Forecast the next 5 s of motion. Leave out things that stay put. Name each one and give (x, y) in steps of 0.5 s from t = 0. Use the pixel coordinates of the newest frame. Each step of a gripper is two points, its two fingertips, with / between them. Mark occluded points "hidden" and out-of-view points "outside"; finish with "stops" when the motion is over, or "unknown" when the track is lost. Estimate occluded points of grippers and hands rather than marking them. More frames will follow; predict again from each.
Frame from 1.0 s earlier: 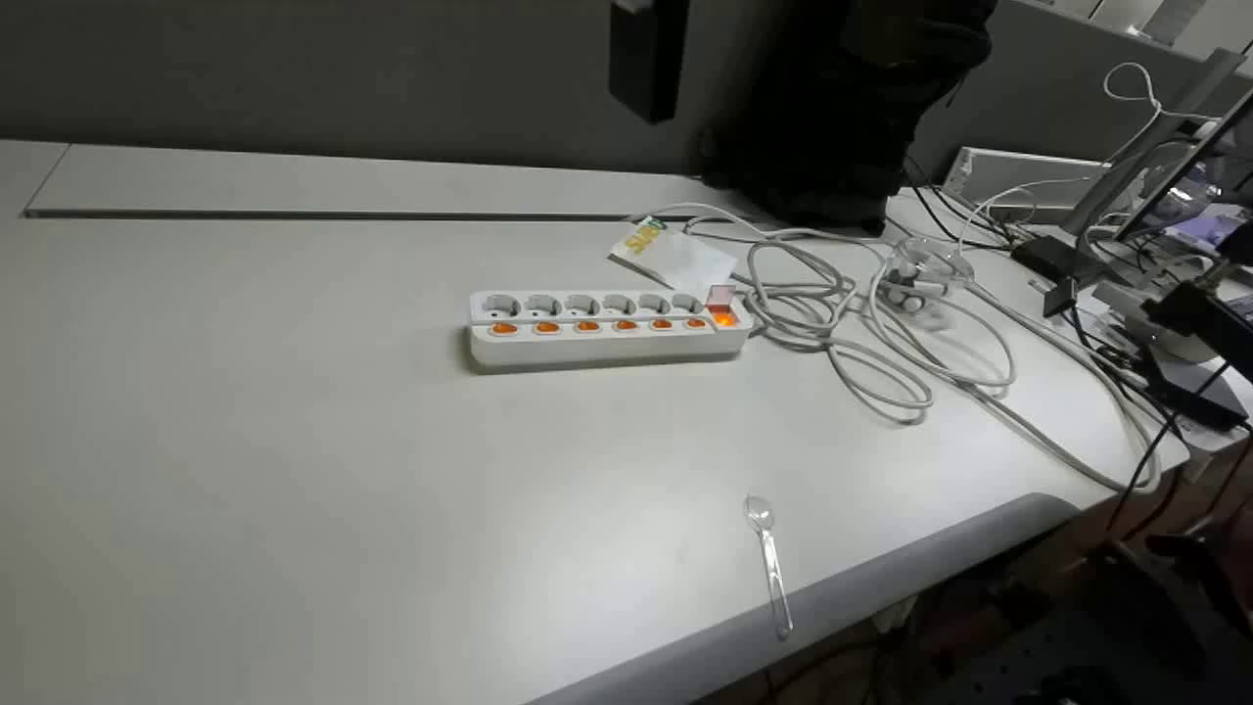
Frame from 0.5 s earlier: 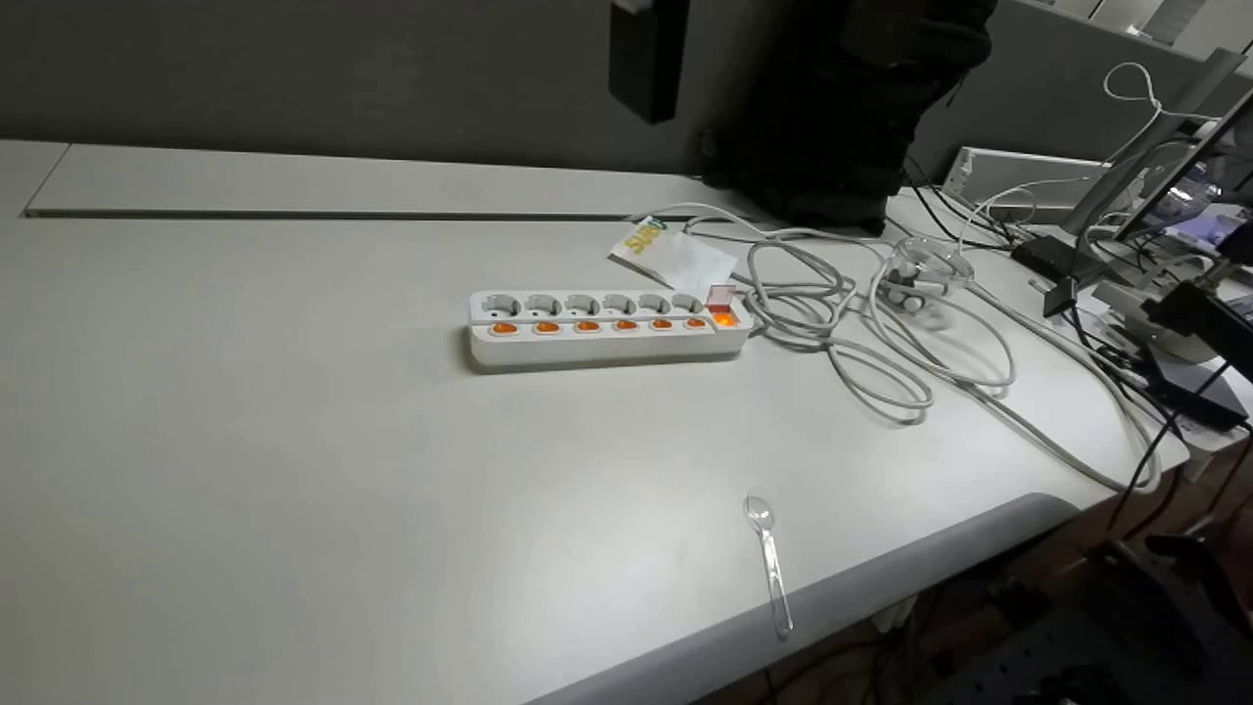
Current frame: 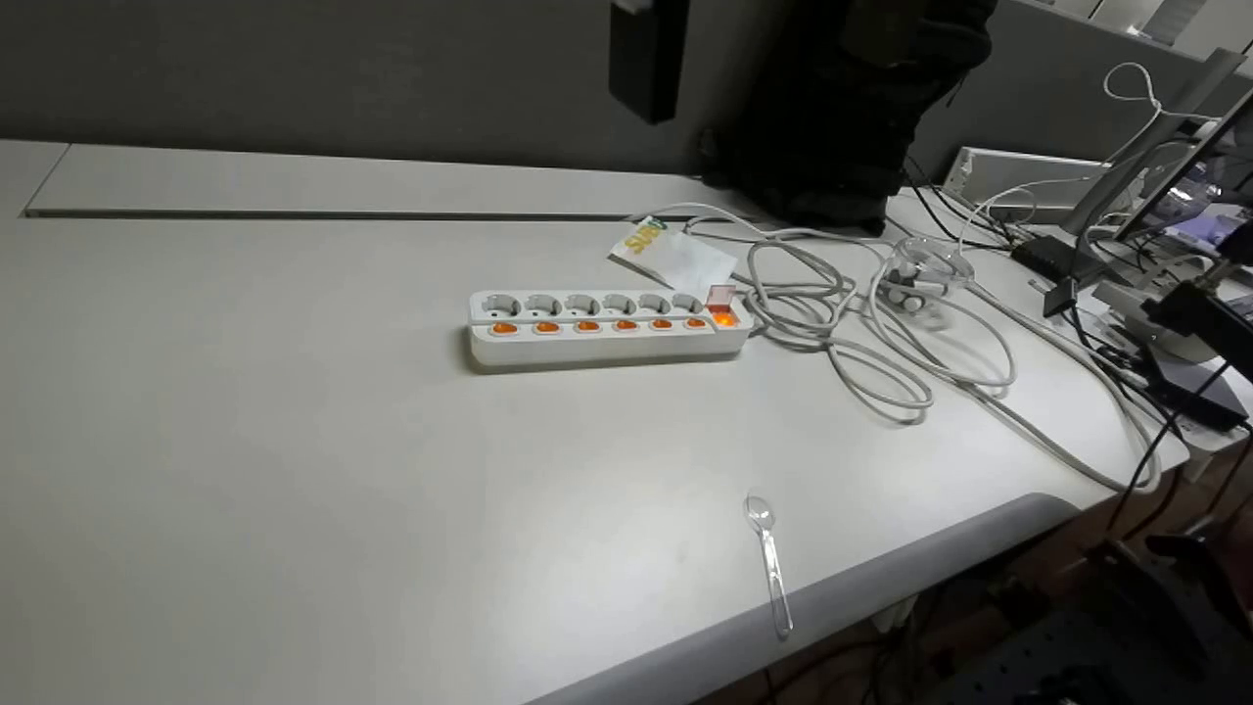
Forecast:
black two-finger robot gripper: (644, 114)/(875, 59) (648, 91)/(859, 40) (654, 78)/(760, 59) (670, 123)/(735, 113) (687, 168)/(711, 168) (687, 227)/(697, 231) (682, 258)/(691, 262) (665, 277)/(673, 280) (658, 291)/(666, 293) (659, 305)/(667, 307) (659, 317)/(667, 319)

